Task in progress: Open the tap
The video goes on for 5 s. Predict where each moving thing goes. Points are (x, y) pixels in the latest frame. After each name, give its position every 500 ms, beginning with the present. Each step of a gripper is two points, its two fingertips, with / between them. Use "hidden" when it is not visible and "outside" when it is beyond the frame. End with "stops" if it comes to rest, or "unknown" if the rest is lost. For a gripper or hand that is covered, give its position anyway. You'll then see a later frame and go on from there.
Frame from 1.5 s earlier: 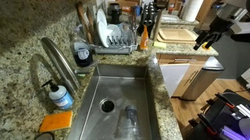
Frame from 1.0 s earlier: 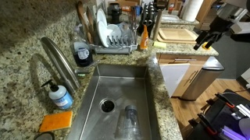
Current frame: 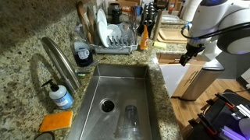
gripper: (193, 56)/(183, 64) (189, 55)/(180, 66) (184, 55)/(178, 69) (174, 52)/(170, 67) (165, 42)/(165, 58) (152, 43)/(153, 60) (146, 43)/(150, 58) (133, 51)/(139, 65) (127, 71)/(136, 83) (120, 82)/(132, 91) (107, 87)/(124, 94)

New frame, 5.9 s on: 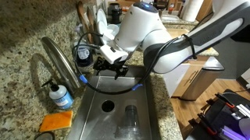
gripper: (97, 74)/(114, 78) (96, 74)/(113, 78) (100, 67)/(115, 68) (98, 71)/(112, 72) (100, 75)/(114, 73) (93, 72)/(108, 73) (89, 73)/(103, 75) (89, 73)/(103, 75) (89, 74)/(103, 76) (89, 74)/(103, 76) (95, 65)/(108, 66)

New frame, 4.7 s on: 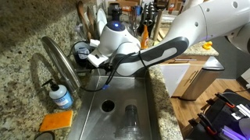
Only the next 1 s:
metal tap handle: (90, 66) (86, 63) (86, 63)
gripper: (91, 72)/(105, 73) (96, 62)/(109, 64) (95, 63)/(108, 64)

